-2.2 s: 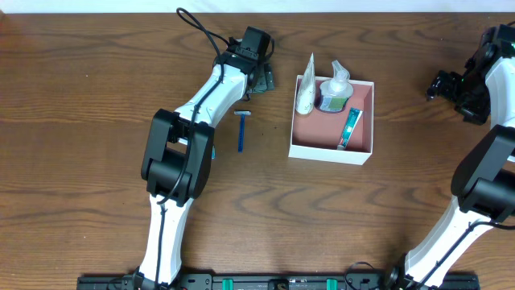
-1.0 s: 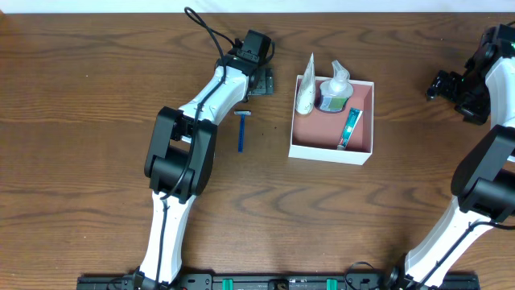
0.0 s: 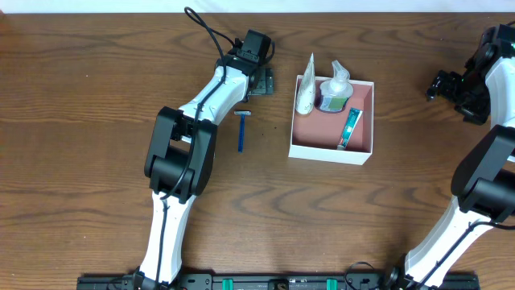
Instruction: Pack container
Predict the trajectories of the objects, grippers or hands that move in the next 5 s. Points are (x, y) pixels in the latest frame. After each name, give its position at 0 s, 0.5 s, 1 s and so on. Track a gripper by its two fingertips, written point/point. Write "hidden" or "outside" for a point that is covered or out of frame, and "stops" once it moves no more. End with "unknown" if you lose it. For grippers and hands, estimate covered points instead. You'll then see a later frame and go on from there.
robot's left gripper: (230, 82)/(263, 83) (232, 82)/(260, 83) (232, 81)/(260, 83) (223, 43)/(256, 46) (235, 40)/(274, 41) (277, 73)/(316, 74) (290, 98)/(327, 99) (300, 117)/(336, 117) (304, 124)/(337, 125) (306, 122)/(340, 122) (305, 127)/(337, 127)

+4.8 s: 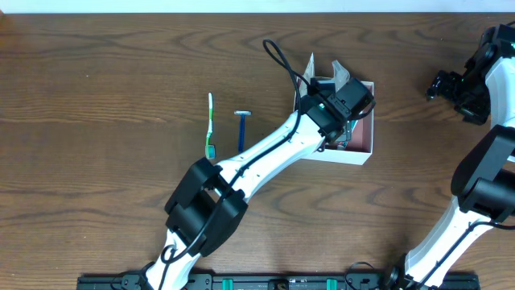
robot's left gripper: (305, 126)/(338, 126) (304, 127)/(337, 128) (304, 127)/(337, 128) (303, 127)/(338, 128) (303, 126)/(340, 128) (299, 123)/(337, 127) (251, 105)/(295, 107) (208, 123)/(247, 121) (212, 135)/(248, 135) (217, 142)/(251, 145) (225, 137)/(258, 142)

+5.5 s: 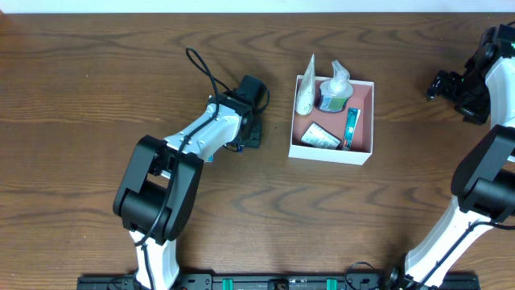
blue disposable razor: (241, 130) hidden hidden hidden hidden hidden hidden hidden (345, 126) stops
robot's left gripper: (233, 137)/(253, 140) (240, 136)/(241, 137) (243, 113)/(244, 113) (278, 66)/(279, 67) (348, 96)/(349, 98) (348, 107)/(350, 109) (342, 110)/(348, 118) (316, 100)/(334, 124) (204, 97)/(235, 108) (185, 109)/(212, 111) (197, 119)/(222, 121)

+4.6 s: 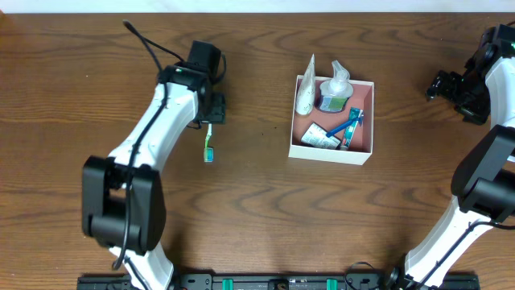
green and white toothbrush: (209, 130) (209, 130) (209, 130) (209, 130) (209, 130) (209, 130) (209, 128) (209, 124) (209, 101) (299, 67) (341, 89)
robot's left gripper: (189, 112)/(216, 114) (199, 118)/(224, 120) (202, 120)/(226, 122) (200, 121)/(224, 123) (199, 123)/(223, 124) (199, 124)/(223, 125) (204, 124)/(219, 124) (211, 124)/(212, 124) (209, 92)/(209, 92) (306, 54)/(307, 54) (347, 90)/(348, 90)

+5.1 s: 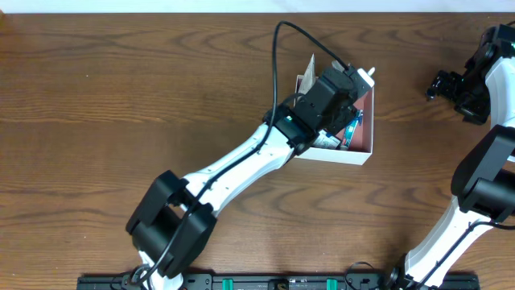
green and white toothbrush: (346, 96) (342, 105) (339, 113) stops
robot's left gripper: (346, 94)/(347, 95) (340, 94)/(349, 105) (302, 87)/(315, 102) (248, 105)/(284, 142) (236, 126)/(279, 150) (205, 124)/(251, 132) (163, 157)/(204, 156) (147, 170)/(185, 164) (140, 169)/(179, 163) (136, 169)/(177, 164) (136, 169)/(177, 164)

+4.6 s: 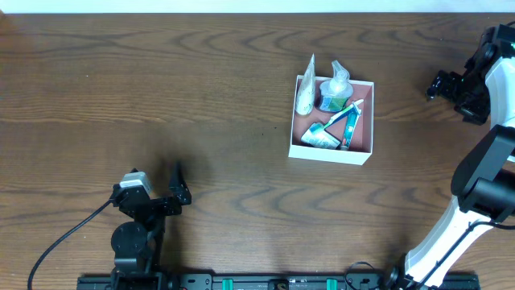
robot's right gripper: (430, 99)/(463, 118) (430, 99)/(463, 118) (430, 99)/(463, 118) (426, 93)/(460, 111) (408, 47)/(456, 60) (413, 89)/(461, 101) (387, 141)/(434, 137) (380, 155)/(424, 151) (379, 158)/(420, 157) (375, 162)/(417, 160) (375, 162)/(417, 160)

